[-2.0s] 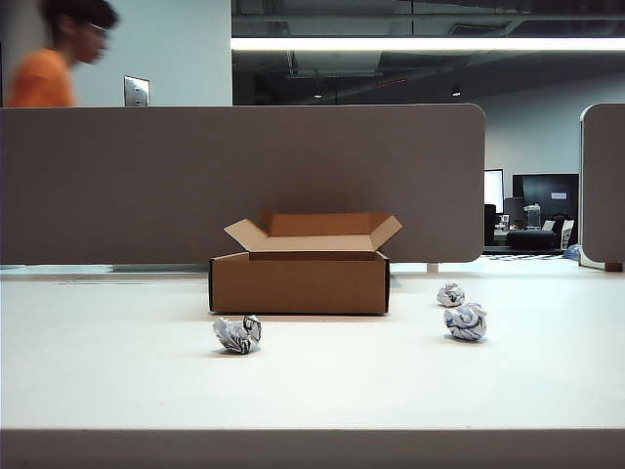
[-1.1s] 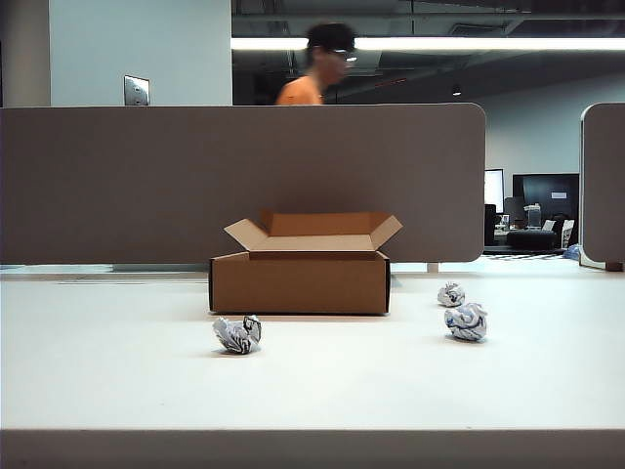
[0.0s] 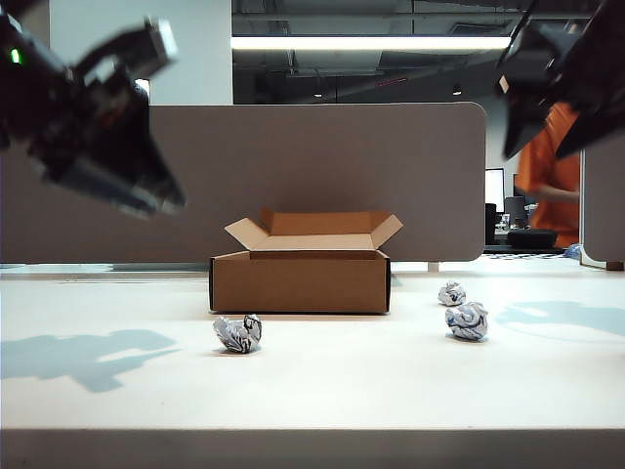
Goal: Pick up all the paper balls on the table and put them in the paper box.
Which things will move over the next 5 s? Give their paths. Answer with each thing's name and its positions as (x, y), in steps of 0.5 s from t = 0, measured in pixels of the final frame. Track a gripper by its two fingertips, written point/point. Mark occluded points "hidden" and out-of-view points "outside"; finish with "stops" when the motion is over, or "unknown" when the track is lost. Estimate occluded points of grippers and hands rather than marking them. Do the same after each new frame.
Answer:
crumpled paper ball with black print: (237, 334) (237, 334) (237, 334) (237, 334) (237, 334) (237, 334) (237, 334) (241, 323) (265, 247) hidden hidden
robot's left gripper: (155, 218)/(180, 214) (187, 268)/(215, 268) (226, 309)/(255, 313) (228, 318)/(258, 325) (246, 330)/(269, 334) (239, 341)/(262, 344) (241, 340)/(265, 342) (247, 343)/(262, 342) (255, 319)/(261, 318) (293, 171)/(301, 170) (276, 207)/(303, 206)
robot's right gripper: (504, 159)/(555, 160) (468, 203)/(517, 207) (467, 209)/(517, 212) (463, 226)/(512, 231) (455, 239)/(503, 244) (424, 261)/(464, 261) (431, 280)/(473, 280) (430, 282)/(472, 283) (430, 281)/(471, 282) (440, 273)/(485, 275) (438, 271)/(483, 272)

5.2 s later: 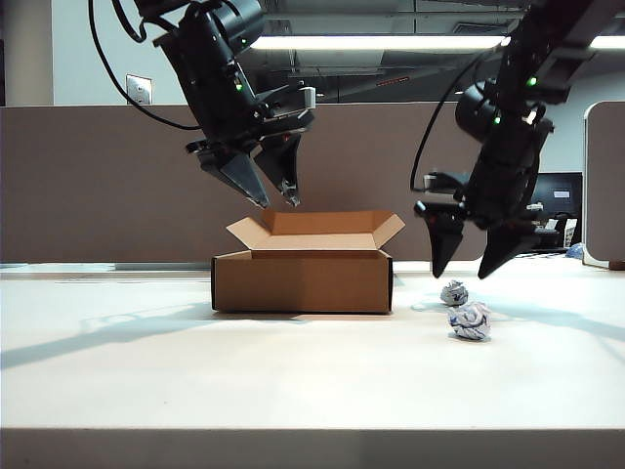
small crumpled paper ball: (452, 294) (453, 294) (455, 294) (457, 288) (436, 252) (393, 198) hidden hidden hidden hidden hidden
robot's left gripper: (269, 207)/(297, 205) (254, 190)/(284, 187) (249, 176)/(279, 173) (246, 177)/(275, 175) (237, 117)/(265, 113) (171, 5)/outside (141, 6)/outside outside outside outside outside
robot's right gripper: (436, 276)/(480, 277) (432, 283)/(475, 285) (439, 297)/(476, 298) (450, 296)/(465, 297) (442, 260)/(455, 261) (338, 198)/(349, 202) (317, 228)/(347, 234) (395, 213)/(426, 215) (440, 218)/(475, 218) (458, 288)/(495, 285) (444, 301)/(481, 296)

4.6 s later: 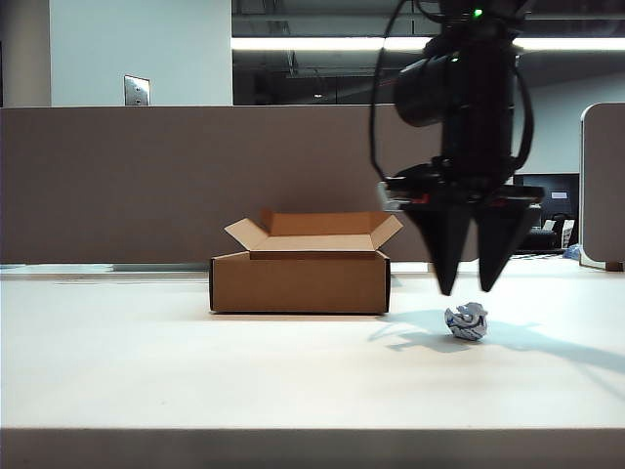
crumpled paper ball with blue print: (467, 321) (467, 321) (467, 321) (467, 322) (465, 318) (393, 209) hidden hidden hidden hidden hidden
robot's right gripper: (449, 293)/(486, 291) (445, 301)/(483, 295) (442, 301)/(480, 294) (449, 324)/(484, 317) (460, 321)/(476, 318) (390, 192)/(403, 192) (318, 177)/(359, 183) (333, 79)/(369, 88) outside outside outside

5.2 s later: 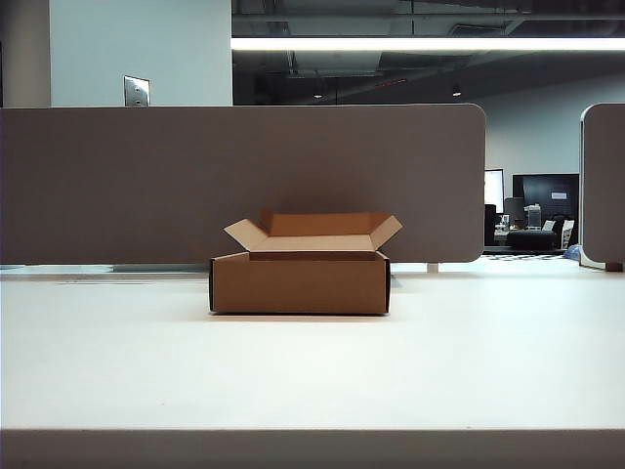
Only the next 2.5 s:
robot's right gripper: outside (617, 149)/(623, 149) (617, 145)/(622, 145) outside outside outside

